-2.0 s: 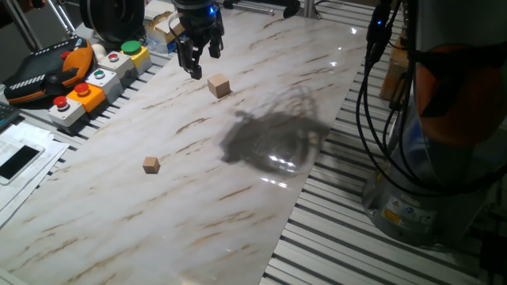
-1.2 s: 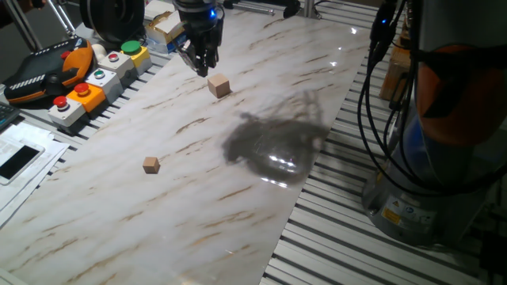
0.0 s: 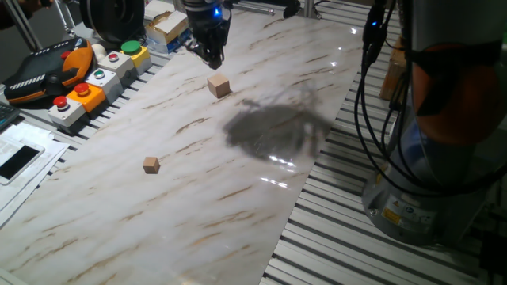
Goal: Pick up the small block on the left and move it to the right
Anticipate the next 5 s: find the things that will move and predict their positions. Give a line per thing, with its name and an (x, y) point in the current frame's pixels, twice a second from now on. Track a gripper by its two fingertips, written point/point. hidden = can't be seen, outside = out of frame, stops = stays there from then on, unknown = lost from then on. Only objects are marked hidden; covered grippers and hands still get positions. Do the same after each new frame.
gripper: (216, 65)/(216, 65) (218, 63)/(218, 63) (222, 59)/(222, 59) (228, 61)/(228, 61) (224, 67)/(224, 67) (225, 67)/(225, 67) (224, 67)/(224, 67) (221, 67)/(221, 67) (212, 73)/(221, 67) (210, 75)/(227, 66) (208, 78)/(228, 67)

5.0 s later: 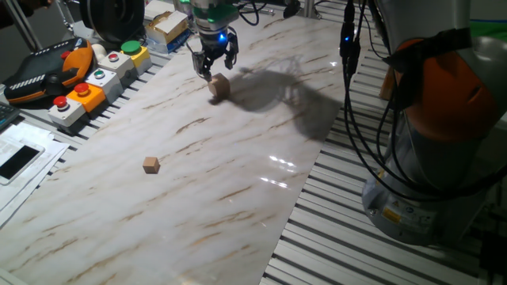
larger wooden cube: (219, 85) (219, 85) (219, 85) (219, 85) (219, 85) (220, 85) (220, 84) (217, 81) (213, 80) (207, 85) (204, 91)
gripper: (208, 78)/(228, 67) (207, 81)/(228, 69) (206, 83)/(227, 72) (206, 85)/(227, 74) (207, 87)/(228, 76) (209, 87)/(228, 77) (212, 86)/(225, 78) (210, 81)/(223, 73) (205, 82)/(217, 74) (198, 86)/(210, 77) (194, 94)/(205, 83)

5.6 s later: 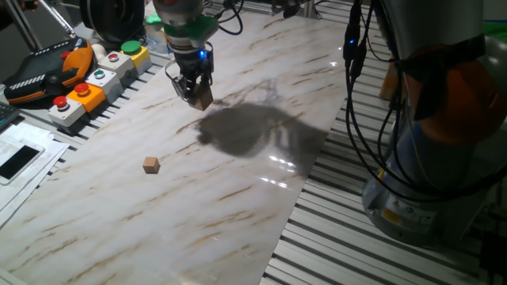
larger wooden cube: (200, 97) (200, 97) (200, 97) (192, 99) (170, 105) (160, 118) (154, 134) (155, 143) (163, 148) (171, 153) (170, 156)
gripper: (193, 101)/(205, 89) (192, 100)/(206, 89) (192, 100)/(206, 89) (179, 101)/(194, 91) (159, 108)/(173, 97) (149, 123)/(165, 112) (140, 143)/(157, 131) (145, 148)/(161, 135) (155, 155)/(171, 142) (161, 158)/(177, 146) (161, 161)/(176, 149)

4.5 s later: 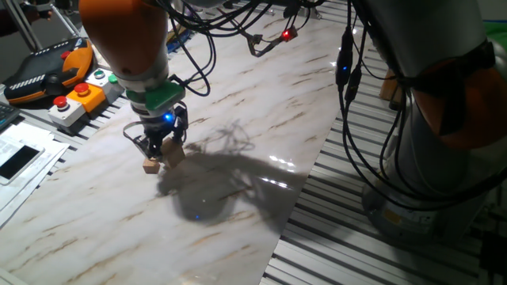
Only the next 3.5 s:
gripper: (161, 157)/(176, 145) (161, 160)/(177, 148) (160, 162)/(176, 150) (157, 163)/(177, 149) (156, 155)/(175, 141) (157, 131)/(168, 123) (166, 107)/(166, 107) (167, 96)/(167, 95)

